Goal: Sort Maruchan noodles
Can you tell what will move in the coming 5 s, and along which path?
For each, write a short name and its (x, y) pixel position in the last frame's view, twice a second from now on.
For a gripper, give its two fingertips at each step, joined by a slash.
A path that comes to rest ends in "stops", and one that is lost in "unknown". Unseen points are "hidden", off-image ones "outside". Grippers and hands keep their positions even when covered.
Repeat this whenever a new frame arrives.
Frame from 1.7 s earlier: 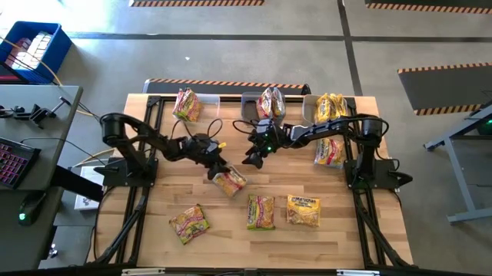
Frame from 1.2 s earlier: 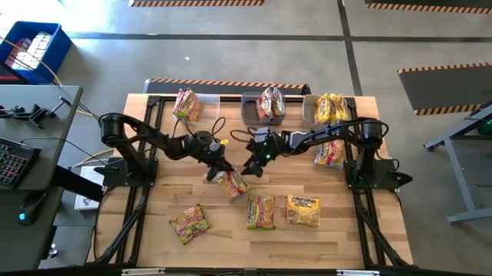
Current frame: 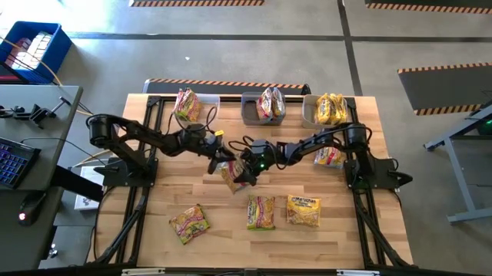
orange and pink noodle packet: (234, 176) (244, 150) (253, 125) (261, 105) (262, 105) (258, 105) stops
robot's left gripper: (237, 157)/(236, 159) (226, 139)/(226, 143) (217, 131)/(218, 134) (217, 132)/(218, 135) (217, 132)/(218, 134) (217, 132)/(218, 134) (217, 132)/(218, 134) (218, 133)/(218, 135) (220, 145)/(220, 147) (222, 167)/(222, 167) (222, 173)/(222, 173)
robot's right gripper: (234, 182)/(235, 179) (238, 170)/(240, 167) (252, 116)/(257, 114) (259, 108)/(264, 106) (259, 109)/(263, 107) (257, 107)/(264, 104) (259, 105)/(264, 103) (249, 101)/(249, 101) (244, 131)/(244, 131) (250, 144)/(250, 144) (249, 151)/(249, 151)

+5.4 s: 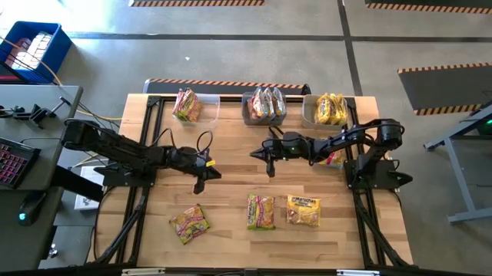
green and pink noodle packet: (189, 224) (189, 224) (189, 224) (190, 225) (190, 226) (191, 228) (198, 216) (201, 212) (203, 211) (206, 209) (209, 207)
robot's left gripper: (222, 176)/(222, 178) (208, 198)/(205, 203) (209, 204)/(207, 211) (205, 212)/(202, 220) (204, 225)/(200, 231) (203, 216)/(203, 216) (206, 197)/(206, 198) (209, 198)/(208, 205) (217, 201)/(214, 209) (217, 209)/(214, 216) (221, 203)/(220, 204)

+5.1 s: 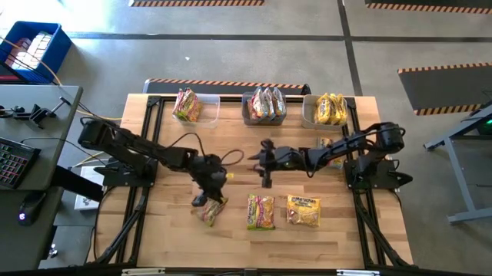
green and pink noodle packet: (209, 207) (220, 179) (226, 150) (226, 139) (224, 134) (223, 133) (223, 132) (228, 137) (230, 146) (231, 156) (232, 156)
robot's left gripper: (223, 202)/(222, 203) (228, 166)/(228, 166) (223, 135)/(223, 135) (219, 127)/(219, 127) (214, 121)/(214, 121) (212, 120)/(212, 120) (212, 121)/(212, 122) (210, 132)/(212, 136) (212, 143)/(214, 152) (225, 144)/(227, 157) (230, 153)/(230, 164)
robot's right gripper: (247, 168)/(248, 160) (242, 175)/(244, 164) (243, 166)/(246, 156) (233, 152)/(236, 142) (228, 144)/(231, 134) (226, 144)/(228, 133) (224, 139)/(225, 134) (232, 142)/(233, 137) (237, 152)/(237, 147) (236, 160)/(235, 156) (235, 161)/(234, 156)

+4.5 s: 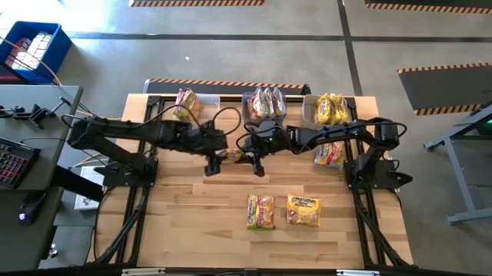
green and pink noodle packet: (231, 156) (232, 156) (230, 154) (218, 130) (202, 102) (197, 102) (197, 105) stops
robot's left gripper: (225, 144)/(227, 157) (230, 153)/(230, 164) (228, 156)/(228, 158) (215, 131)/(215, 132) (200, 105)/(201, 105) (200, 99)/(200, 100) (199, 104)/(199, 104) (195, 107)/(198, 108) (191, 102)/(196, 104) (183, 104)/(188, 106) (181, 100)/(186, 103)
robot's right gripper: (236, 160)/(235, 156) (235, 161)/(234, 156) (235, 160)/(234, 153) (243, 153)/(243, 146) (245, 150)/(245, 149) stops

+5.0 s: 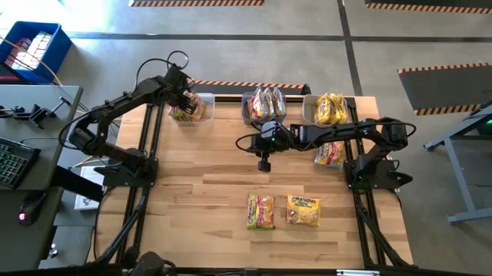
robot's left gripper: (181, 100)/(186, 103) (179, 93)/(184, 96) (191, 95)/(192, 96) (203, 99)/(203, 99) (220, 111)/(220, 111) (224, 125)/(224, 125) (225, 140)/(225, 140) (226, 144)/(226, 144) (226, 154)/(226, 154) (225, 165)/(225, 165) (230, 173)/(230, 174)
robot's right gripper: (247, 151)/(247, 151) (247, 151)/(247, 151) (247, 150)/(247, 150) (247, 150)/(247, 150) (244, 145)/(244, 145) (243, 144)/(243, 144) (243, 144)/(243, 144) (242, 143)/(242, 143) (243, 145)/(243, 145) (246, 154)/(246, 154) (275, 171)/(275, 171)

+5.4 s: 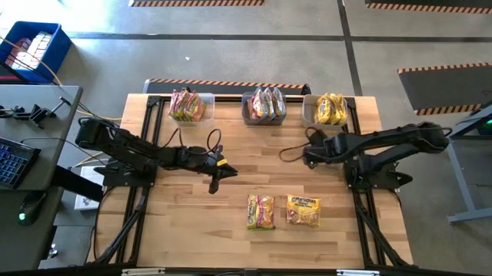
orange and pink noodle packet: (330, 153) (328, 150) (286, 167) (281, 167) (277, 167) (270, 166) (270, 167) (270, 168) (266, 174) stops
robot's left gripper: (237, 173)/(237, 175) (239, 173)/(238, 175) (239, 171)/(239, 173) (241, 171)/(241, 173) (258, 169)/(258, 175) (258, 158)/(258, 167) (258, 153)/(258, 162) (258, 152)/(257, 160) (257, 165)/(256, 167) (251, 172)/(251, 172) (245, 169)/(245, 169)
robot's right gripper: (318, 147)/(318, 147) (331, 150)/(332, 150) (286, 161)/(286, 161) (289, 168)/(289, 168) (290, 169)/(290, 169) (278, 173)/(279, 173) stops

